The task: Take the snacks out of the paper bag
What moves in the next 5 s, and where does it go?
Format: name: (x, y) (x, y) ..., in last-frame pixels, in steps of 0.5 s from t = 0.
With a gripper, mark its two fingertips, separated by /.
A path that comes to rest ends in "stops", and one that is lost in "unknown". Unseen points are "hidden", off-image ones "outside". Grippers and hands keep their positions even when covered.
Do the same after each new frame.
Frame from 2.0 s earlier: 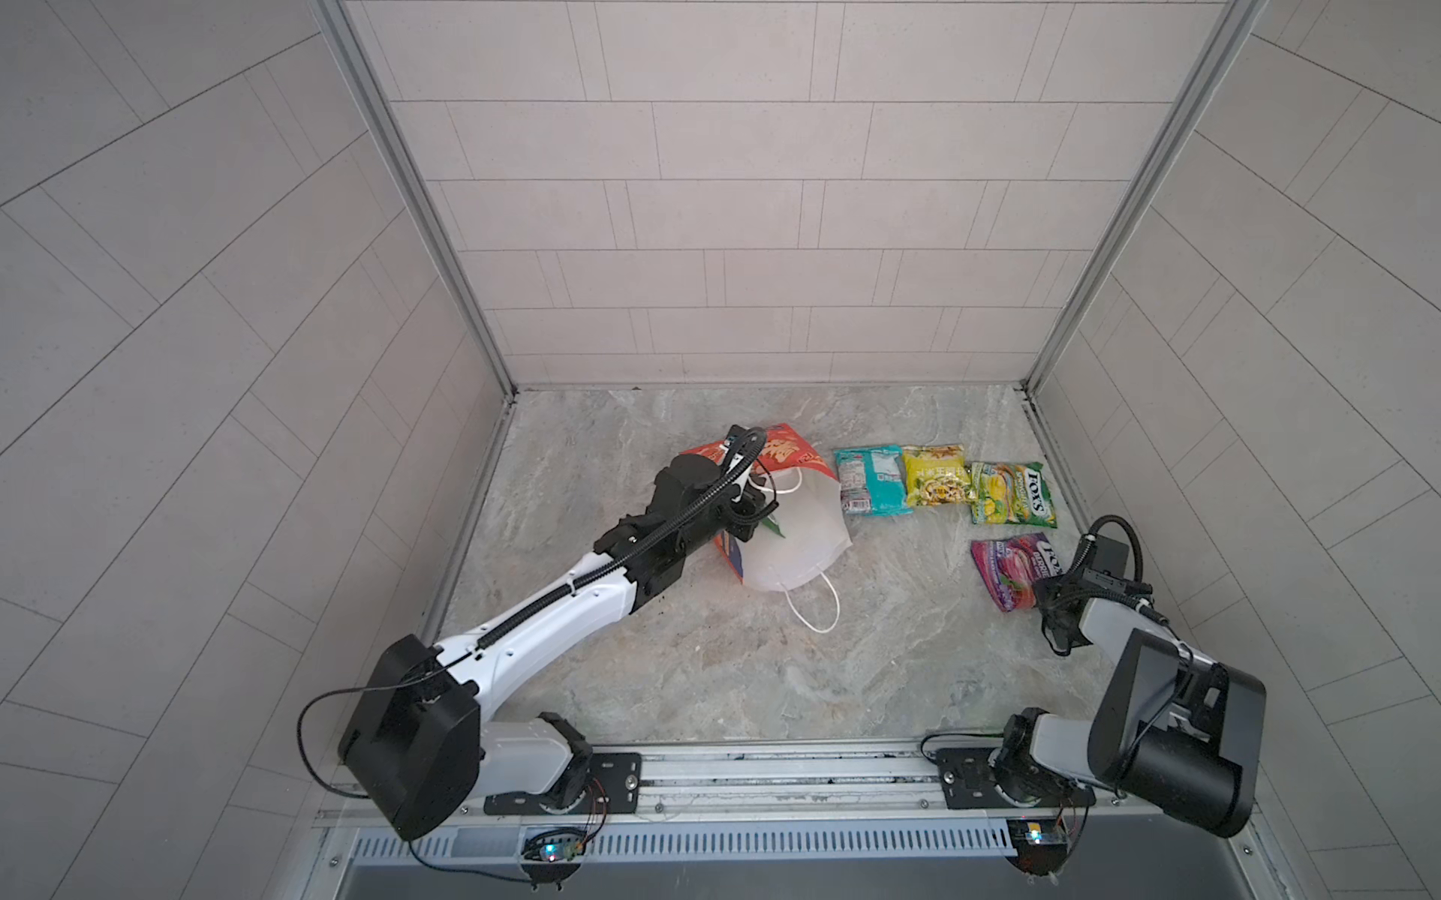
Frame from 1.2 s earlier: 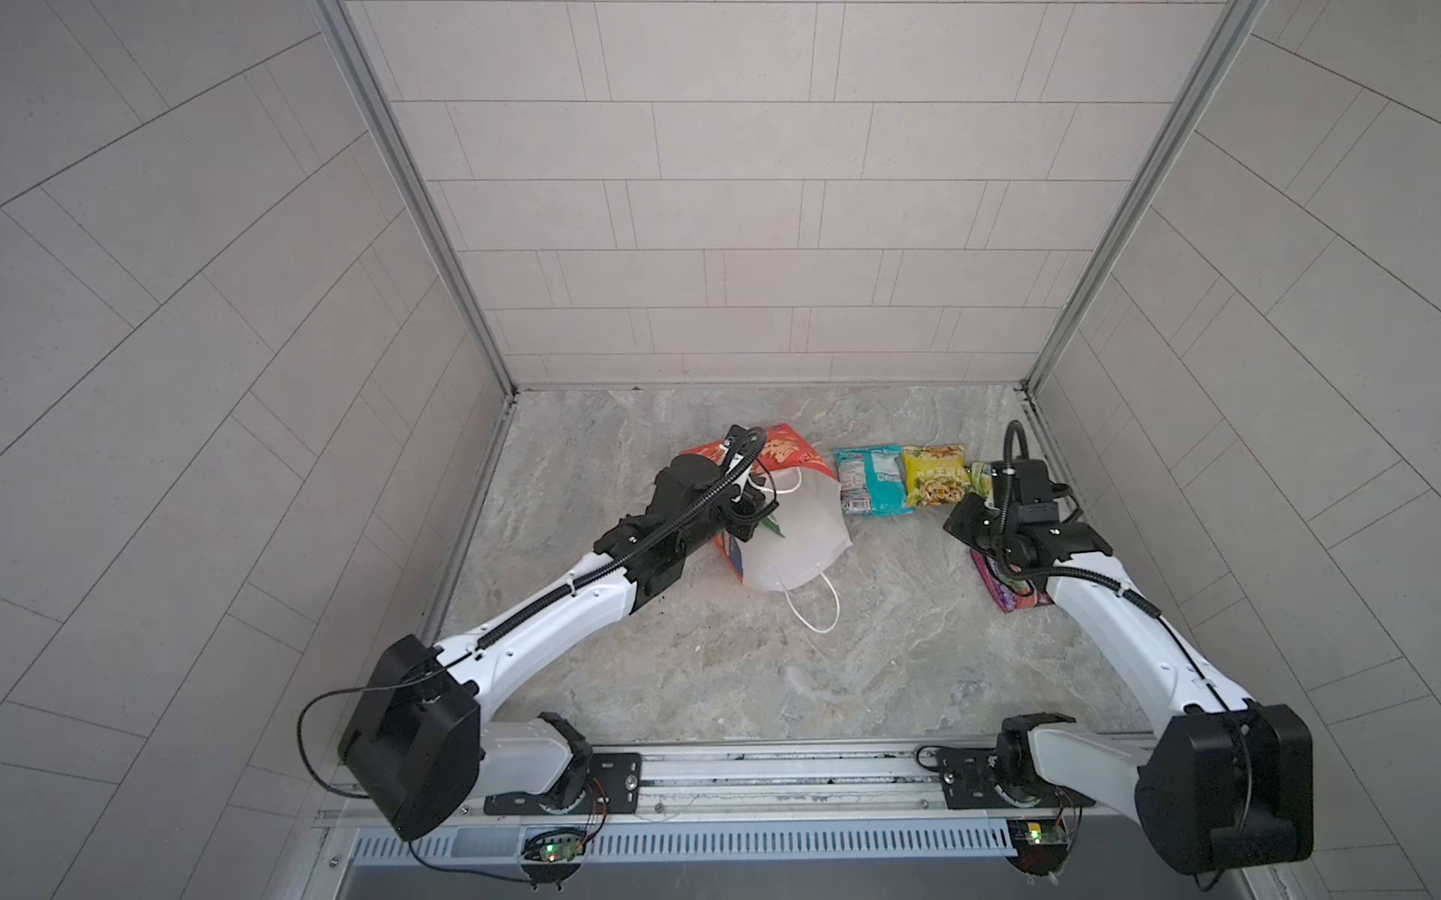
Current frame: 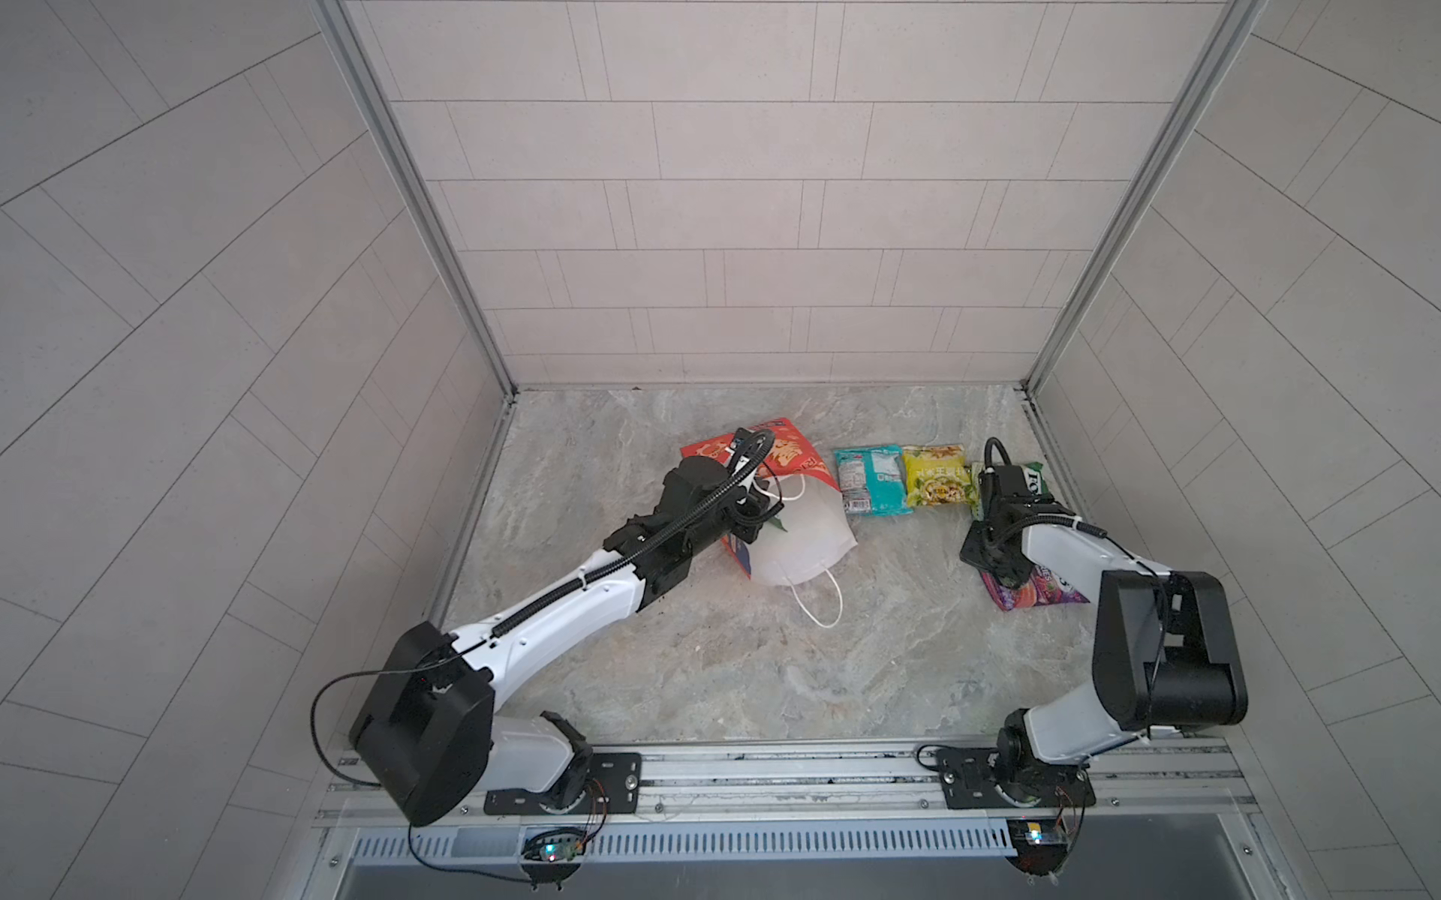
right gripper: (977, 565)/(970, 556) (975, 560)/(968, 551) (979, 556)/(973, 547) (904, 556)/(898, 535) (833, 570)/(841, 553) (798, 565)/(813, 545) (785, 559)/(799, 537) (765, 540)/(781, 519) (752, 532)/(768, 512) stops

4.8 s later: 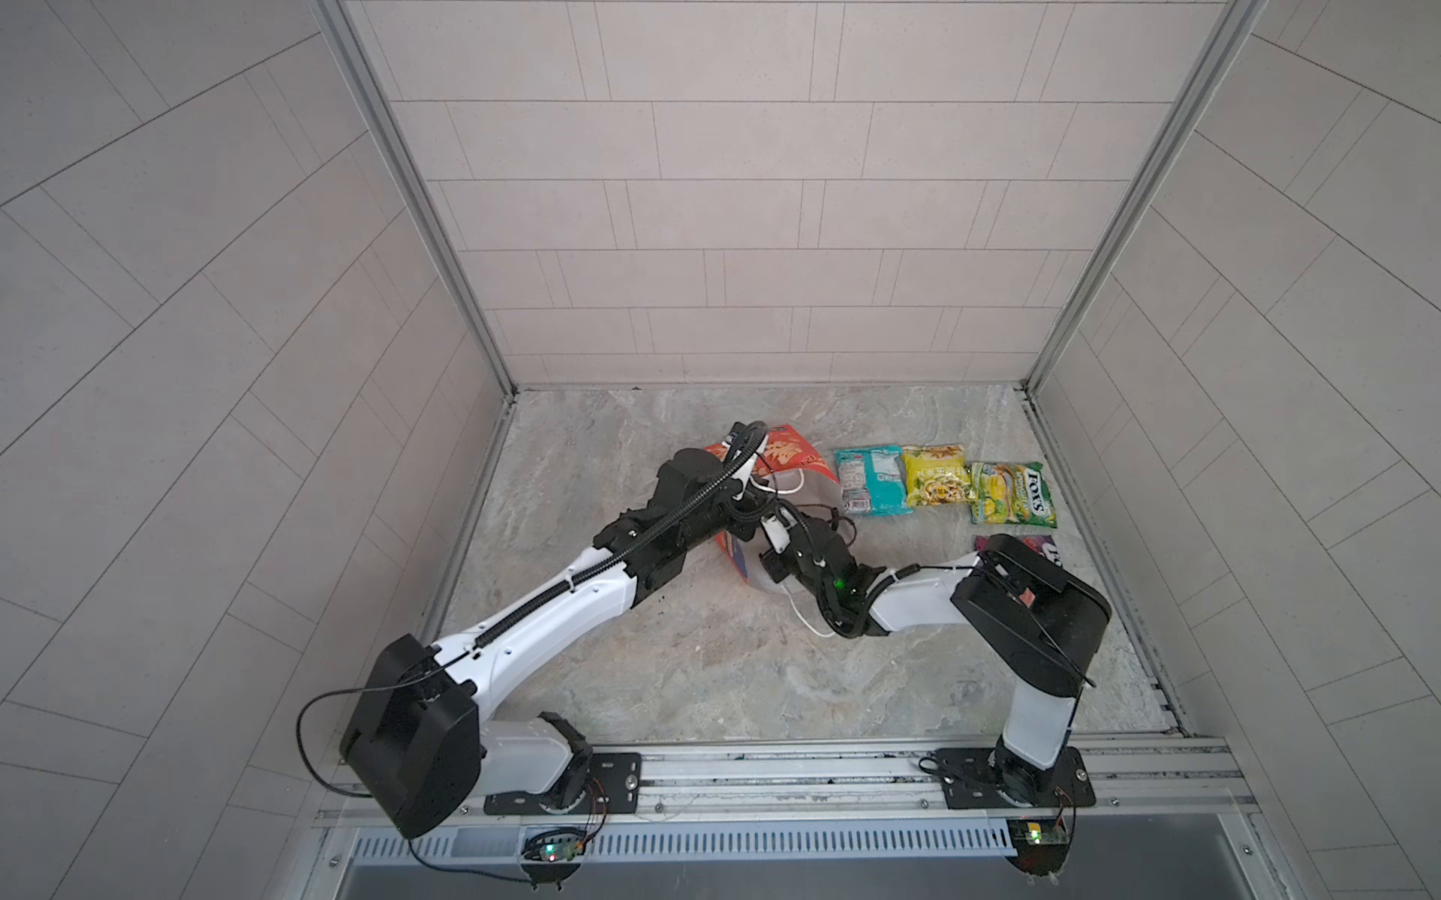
red paper bag: (777, 506) (777, 506) (776, 506) (772, 503) (770, 502) (769, 502) (768, 502) (768, 502) (766, 499) (758, 496) (750, 496)
green and yellow snack packet: hidden hidden (757, 505) (761, 511) (760, 511) (759, 511) (761, 513) (776, 526) (826, 553) (867, 591) (887, 622)
right gripper: (750, 531)/(765, 511) (761, 526)/(770, 515) (771, 527)/(778, 518) (776, 531)/(785, 519) (766, 535)/(782, 516) (761, 531)/(773, 515) (770, 525)/(775, 517) (796, 532)/(801, 525) (843, 538)/(847, 530) (874, 554)/(880, 545) (884, 589)/(892, 579)

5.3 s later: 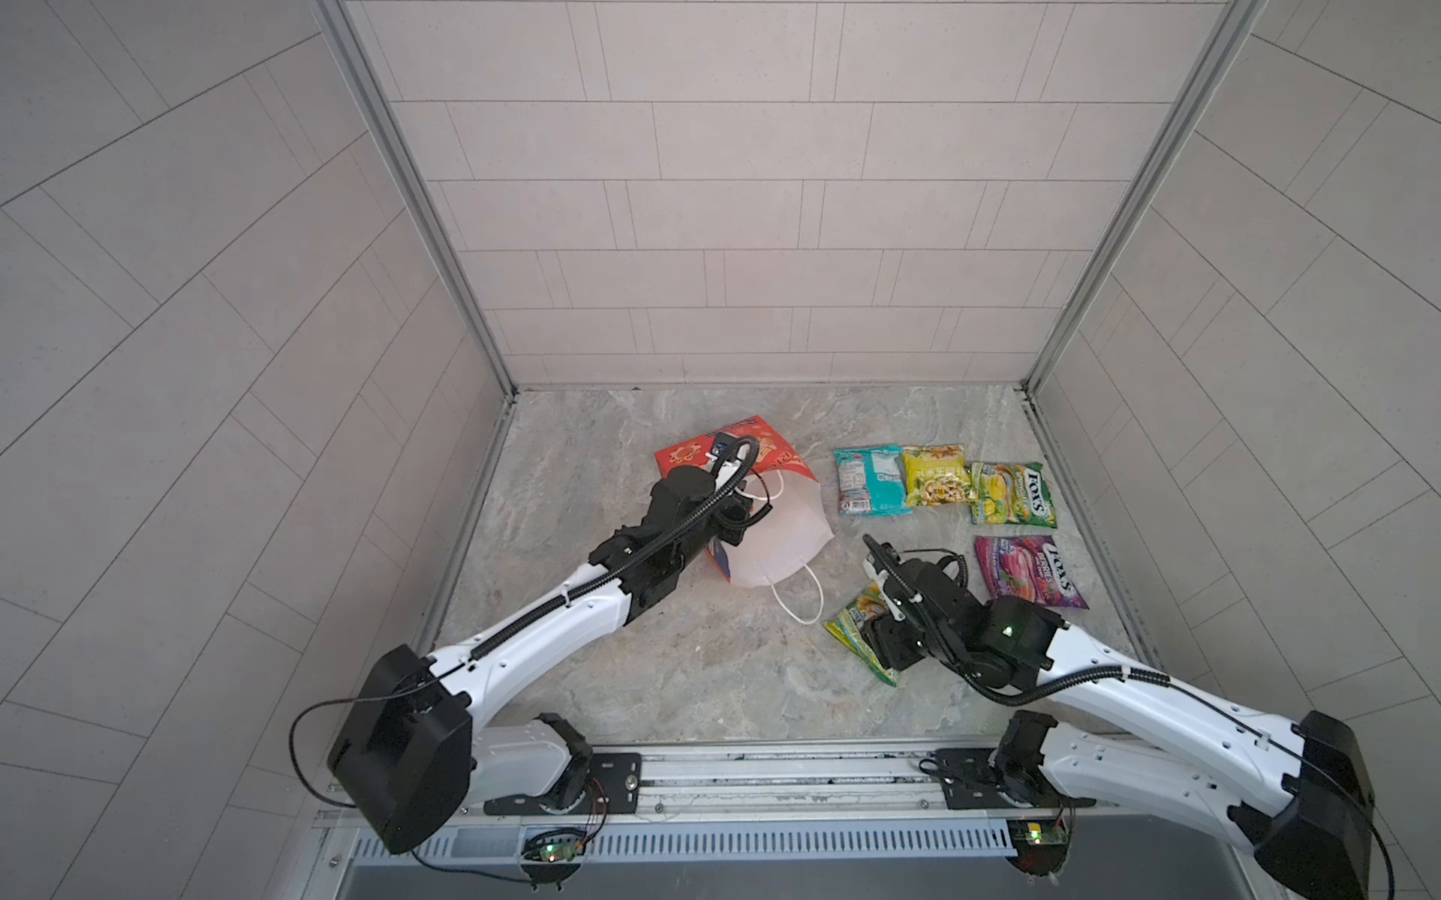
green and yellow snack packet: (880, 623) (880, 621) (885, 617) (906, 605) (913, 596) (901, 595) (889, 596) stops
right gripper: (862, 632)/(874, 621) (853, 643)/(865, 634) (844, 639)/(856, 630) (867, 616)/(874, 607) (866, 604)/(872, 595) (885, 609)/(891, 598) (914, 619)/(919, 605) (931, 614)/(936, 602) (896, 572)/(900, 561) (853, 562)/(858, 550) (840, 586)/(845, 575)

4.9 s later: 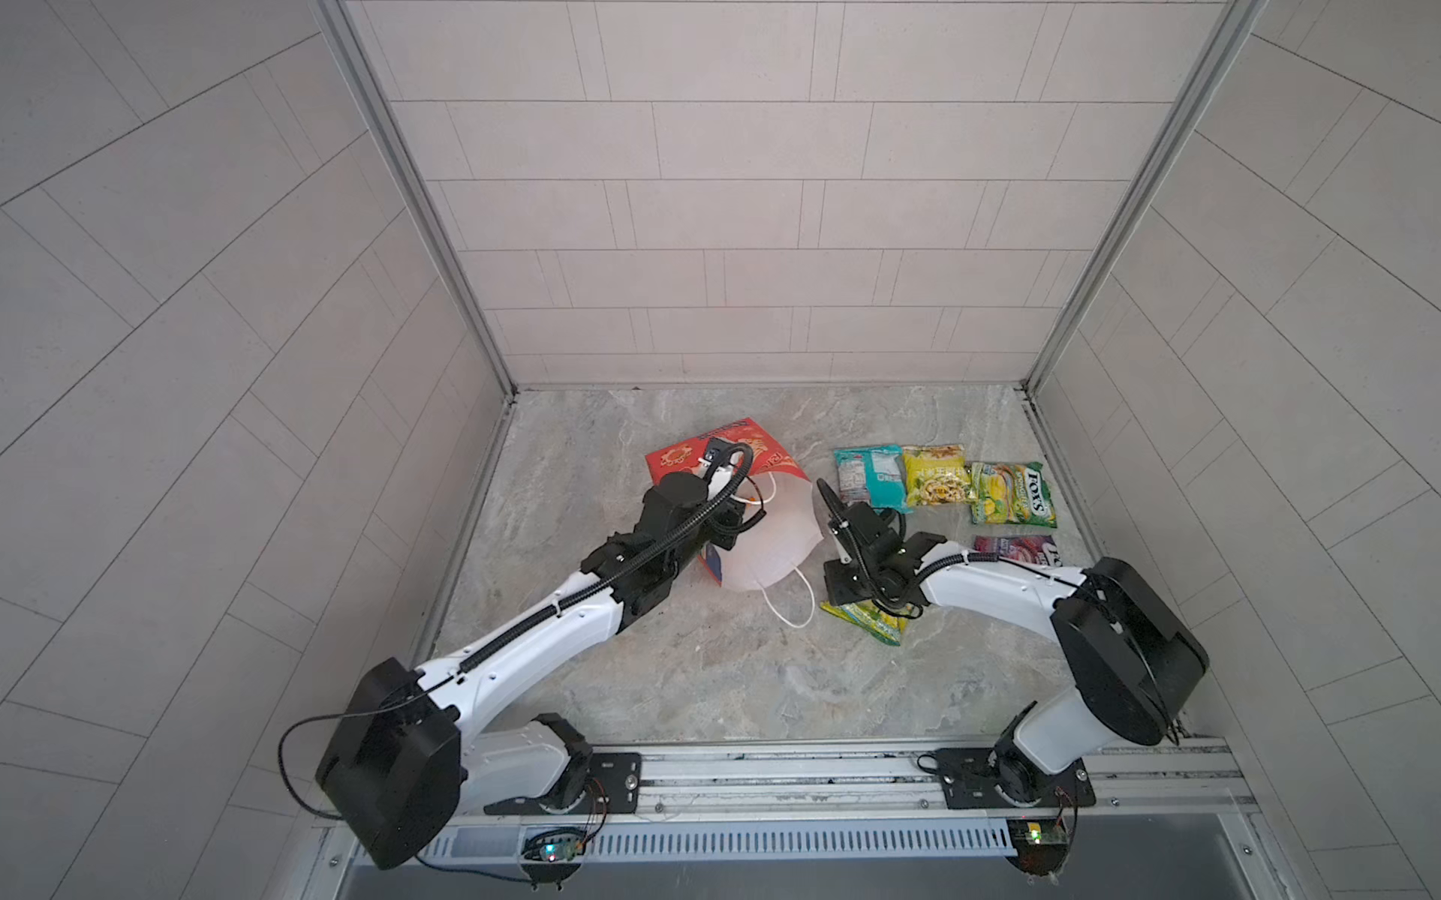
green and yellow snack packet: (878, 587) (897, 592) (907, 594) (907, 594) (928, 590) (932, 585) (920, 569) (913, 563) (912, 562) (920, 561) (937, 560)
right gripper: (833, 585)/(838, 574) (861, 588)/(865, 577) (896, 581)/(900, 570) (858, 602)/(865, 590) (879, 601)/(885, 590) (914, 578)/(919, 566) (899, 558)/(903, 547) (886, 545)/(890, 534) (861, 559)/(866, 548) (865, 565)/(870, 553) (883, 563)/(887, 552)

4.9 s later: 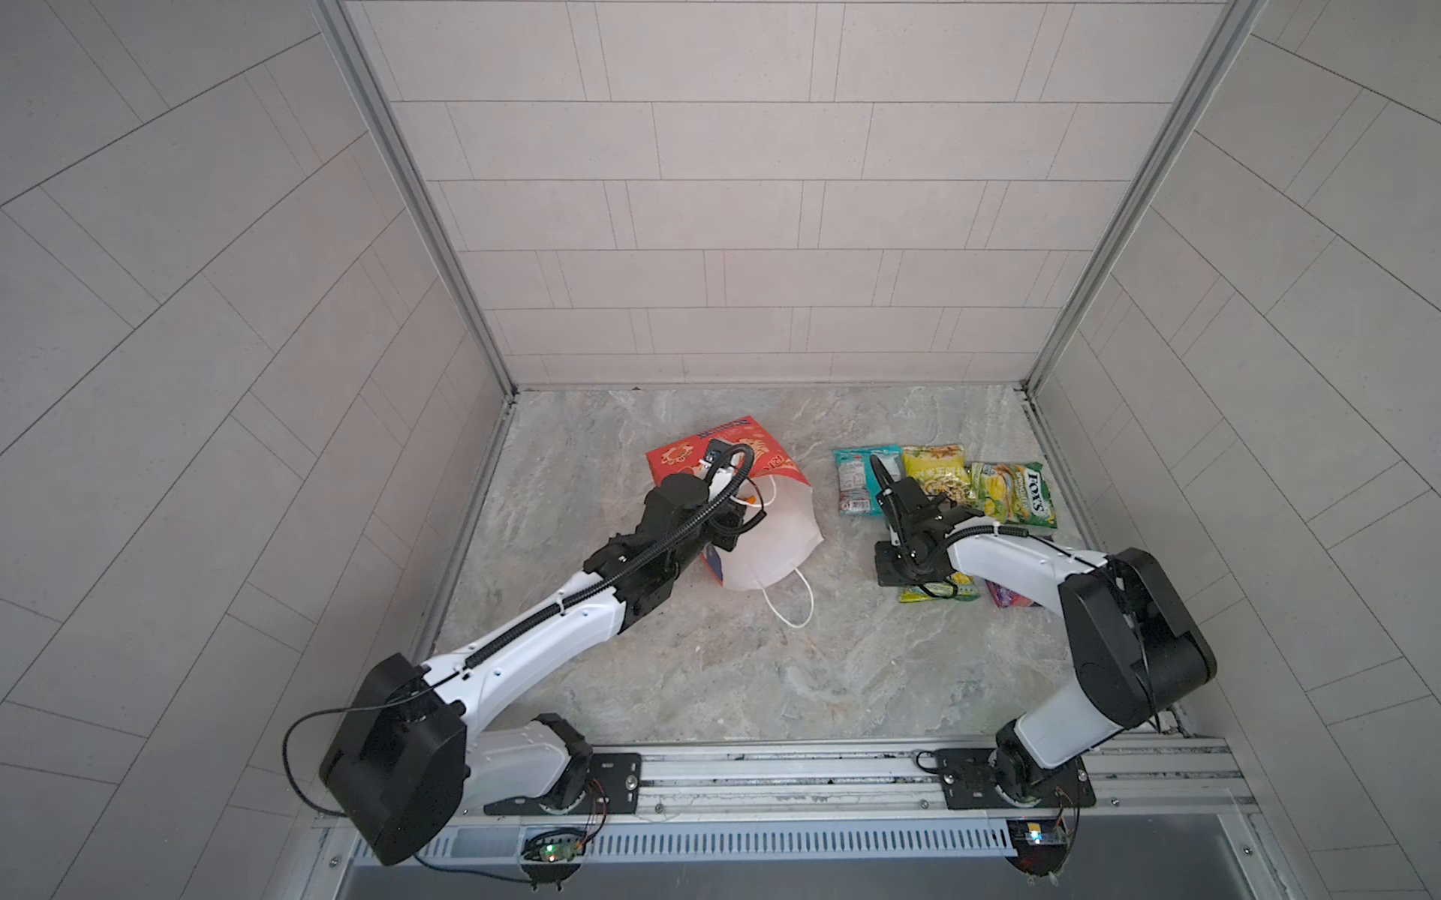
right gripper: (883, 565)/(887, 553) (883, 553)/(887, 542) (889, 542)/(894, 531) (901, 558)/(905, 547) (889, 542)/(887, 529) (833, 549)/(831, 533) (777, 555)/(775, 536) (753, 549)/(753, 527) (744, 534)/(749, 510) stops

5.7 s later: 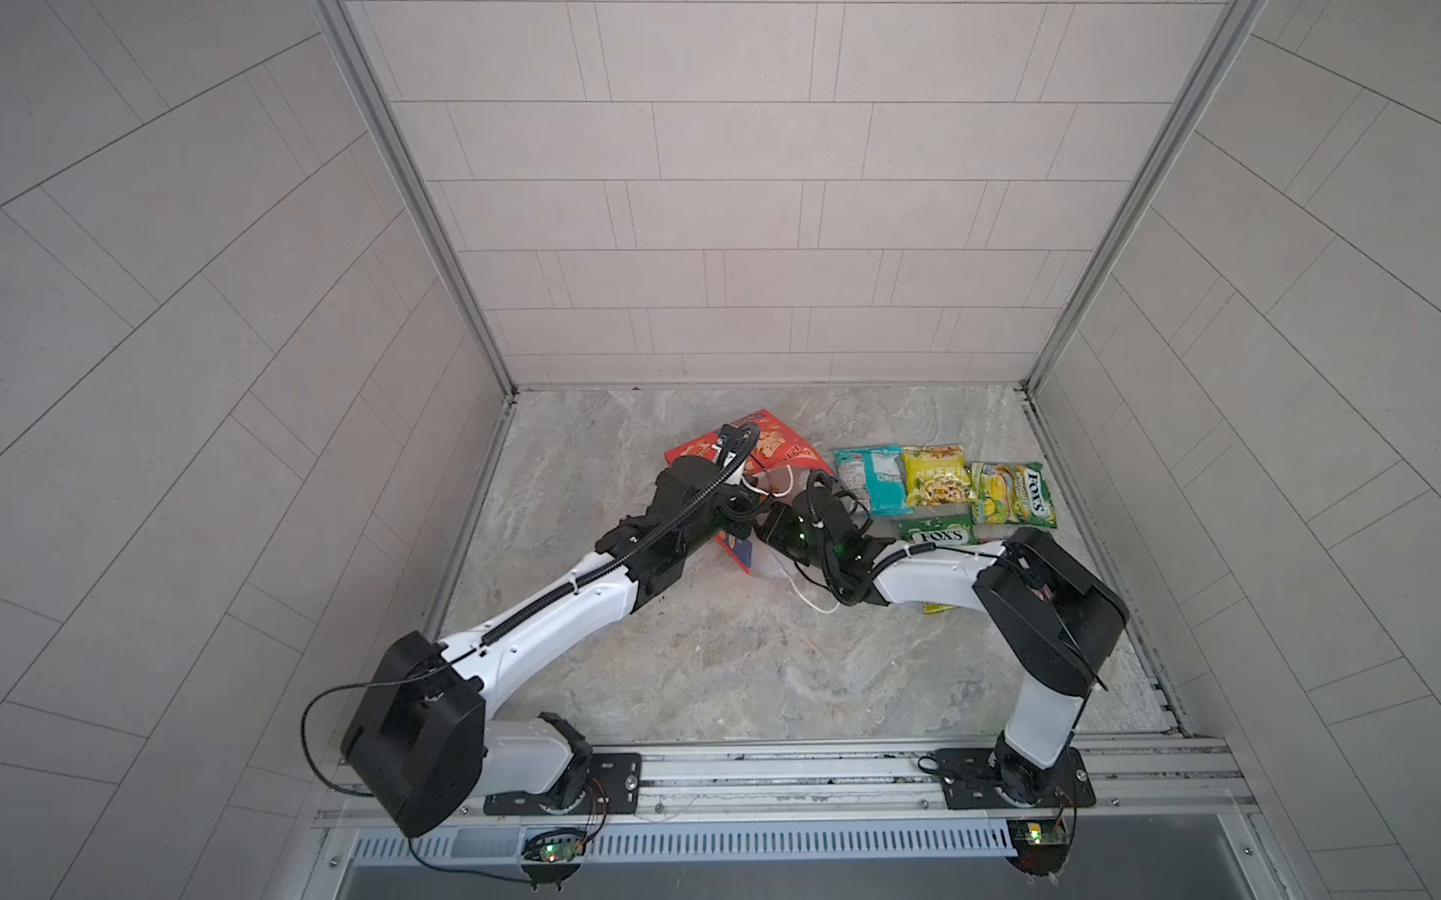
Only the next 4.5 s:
red paper bag: (757, 490) (756, 489) (755, 486) (756, 486) (745, 484) (734, 488) (734, 463) (745, 441) (732, 454) (724, 456)
orange snack packet: hidden hidden hidden (772, 515) (793, 507) (826, 477) (941, 414) (925, 452) (874, 502) (868, 506)
left gripper: (754, 490)/(759, 500) (755, 492)/(760, 501) (757, 494)/(761, 503) (757, 492)/(761, 501) (754, 481)/(759, 490) (754, 457)/(759, 466) (718, 427)/(723, 436) (705, 396)/(709, 405) (700, 407)/(705, 416) (698, 398)/(699, 424)
right gripper: (743, 526)/(752, 502) (738, 517)/(745, 499) (744, 515)/(749, 506) (763, 523)/(765, 516) (796, 515)/(798, 508) (833, 481)/(835, 475) (930, 414)/(934, 407) (919, 448)/(923, 441) (876, 497)/(878, 490) (868, 508)/(871, 502)

